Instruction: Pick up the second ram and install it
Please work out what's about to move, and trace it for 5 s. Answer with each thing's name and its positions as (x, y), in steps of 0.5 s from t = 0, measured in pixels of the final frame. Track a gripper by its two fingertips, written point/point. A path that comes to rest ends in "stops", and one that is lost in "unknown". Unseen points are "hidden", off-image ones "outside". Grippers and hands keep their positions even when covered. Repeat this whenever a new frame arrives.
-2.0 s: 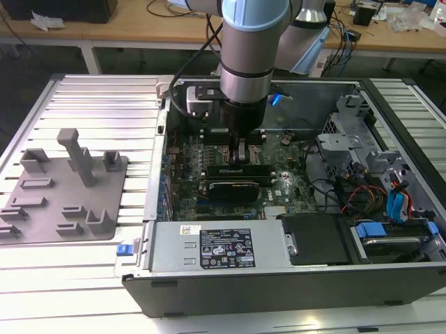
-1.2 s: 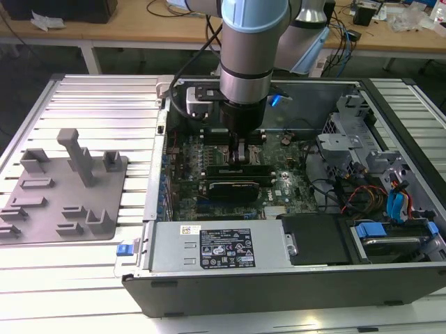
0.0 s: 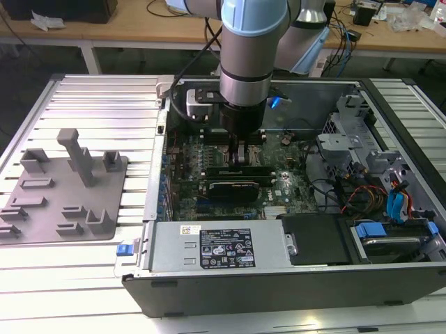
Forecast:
gripper: (232, 178)/(232, 178) (232, 178)/(232, 178) (232, 179)/(232, 179) (232, 180)/(232, 180) (232, 178)/(232, 181) (233, 171)/(233, 173) (233, 169)/(234, 172) (239, 169)/(239, 172) (241, 169)/(242, 172) stops

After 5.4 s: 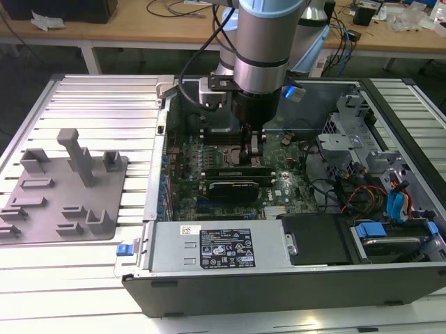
gripper: (243, 170)/(243, 170) (243, 170)/(243, 170) (249, 170)/(249, 170) (261, 170)/(261, 170) (266, 171)/(266, 171) (268, 172)/(268, 172) (267, 173)/(267, 173) stops

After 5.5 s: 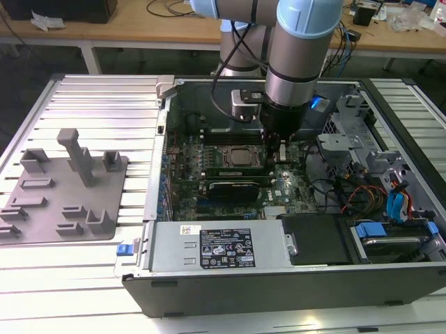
gripper: (267, 177)/(267, 177) (268, 172)/(268, 172) (264, 172)/(264, 172) (244, 172)/(244, 172) (229, 172)/(229, 172) (227, 172)/(227, 172) (227, 175)/(227, 175) (226, 177)/(226, 177) (227, 172)/(227, 172) (239, 169)/(239, 169) (242, 169)/(242, 169)

